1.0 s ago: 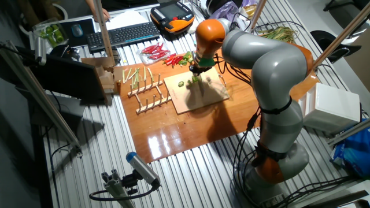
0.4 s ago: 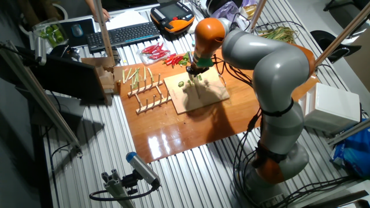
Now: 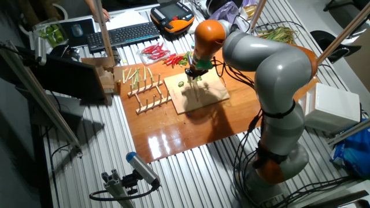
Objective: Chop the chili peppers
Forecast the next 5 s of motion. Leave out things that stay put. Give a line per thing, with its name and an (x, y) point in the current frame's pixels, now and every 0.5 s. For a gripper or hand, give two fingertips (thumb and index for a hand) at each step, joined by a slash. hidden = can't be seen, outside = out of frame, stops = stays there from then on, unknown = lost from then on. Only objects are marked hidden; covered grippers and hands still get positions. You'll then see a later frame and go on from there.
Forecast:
kitchen knife: (192, 79) (192, 79) (192, 79) (192, 79) (190, 77) (178, 68) (169, 68) (164, 70) (161, 73) (160, 77) (159, 80)
gripper: (193, 78)/(193, 78) (192, 80)/(192, 80) (192, 80)/(192, 80) (192, 80)/(192, 80) (190, 79)/(190, 79) (179, 70)/(180, 70) (169, 65)/(170, 65) (163, 68)/(164, 68) (162, 71)/(162, 71) (160, 74)/(161, 74) (160, 78)/(160, 78)

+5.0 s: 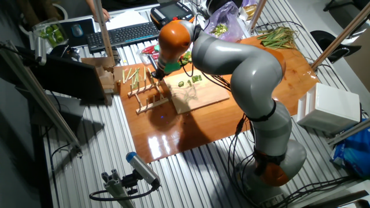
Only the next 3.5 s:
human hand: (109, 17)/(106, 21) (109, 17)/(106, 21) (109, 17)/(106, 21) (109, 17)/(106, 21) (109, 17)/(106, 21) (109, 17)/(106, 21) (110, 16)/(107, 21) (131, 20)/(128, 25)
gripper: (160, 78)/(160, 78) (160, 82)/(160, 82) (159, 83)/(160, 83) (159, 83)/(160, 83) (158, 83)/(161, 82) (157, 78)/(162, 77) (167, 72)/(167, 72) (176, 66)/(176, 66)

